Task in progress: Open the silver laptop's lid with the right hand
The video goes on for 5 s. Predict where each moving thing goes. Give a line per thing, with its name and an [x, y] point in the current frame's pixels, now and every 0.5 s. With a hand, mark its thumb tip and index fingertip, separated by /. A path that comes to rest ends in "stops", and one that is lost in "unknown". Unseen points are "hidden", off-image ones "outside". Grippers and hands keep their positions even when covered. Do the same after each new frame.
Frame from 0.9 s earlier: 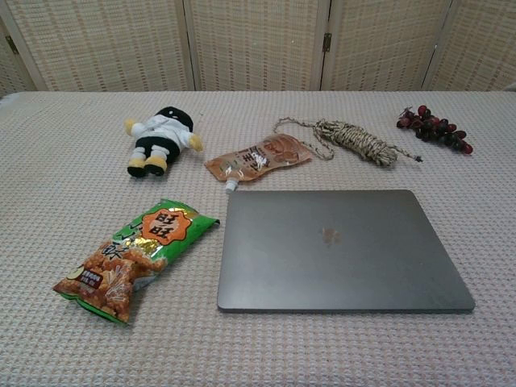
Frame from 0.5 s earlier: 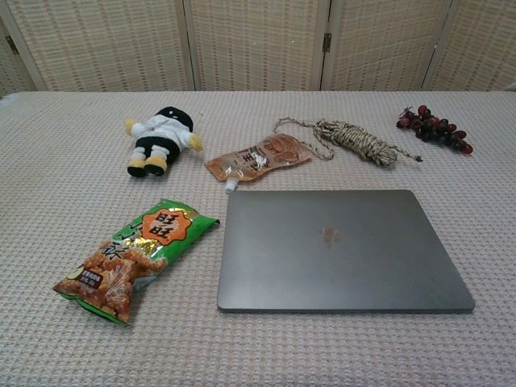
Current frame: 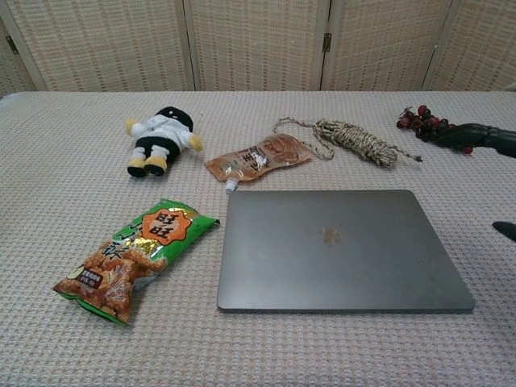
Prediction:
silver laptop: [335, 250] [335, 250] [335, 250] [335, 247] [334, 242] [330, 233] [322, 218] [313, 206] [311, 203] [309, 202] [306, 202]
orange sauce pouch with white cap: [258, 159] [258, 159] [258, 159] [258, 159] [258, 158] [257, 157] [257, 153] [258, 149] stops
left robot hand: outside outside outside outside outside outside outside [4, 239]/[55, 202] [90, 263]/[152, 224] [156, 274]/[212, 239] [177, 266]/[226, 239]
right robot hand: [494, 225]/[438, 142] [376, 299]/[312, 215] [342, 316]/[279, 238] [334, 312]/[272, 236] [328, 302]/[270, 233] [323, 281]/[267, 224] [317, 247]/[264, 200] [307, 216]/[254, 173] [303, 205]/[252, 164] [300, 202]/[250, 161] [298, 201]/[248, 159]

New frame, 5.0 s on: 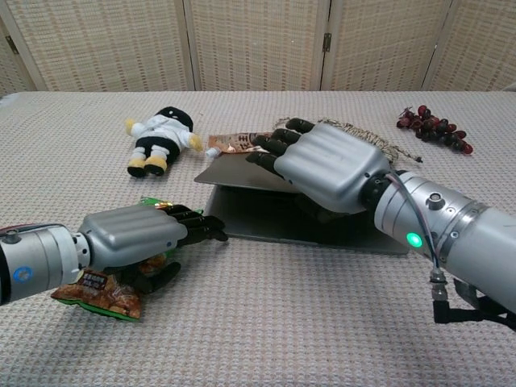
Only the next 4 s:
silver laptop: [306, 202] [306, 200] [304, 189] [307, 166] [310, 150] [310, 143] stops
left robot hand: [177, 266]/[226, 239] [179, 262]/[226, 237] [177, 261]/[224, 237] [178, 261]/[224, 237] [178, 261]/[224, 237] [179, 262]/[225, 238] [180, 260]/[227, 235] [143, 221]/[190, 190] [47, 155]/[79, 115]
right robot hand: [298, 201]/[248, 159] [309, 203]/[260, 160] [352, 172]/[292, 114] [381, 126]/[322, 65] [397, 85]/[343, 26] [406, 67]/[367, 10] [406, 62]/[369, 8] [444, 47]/[421, 3] outside

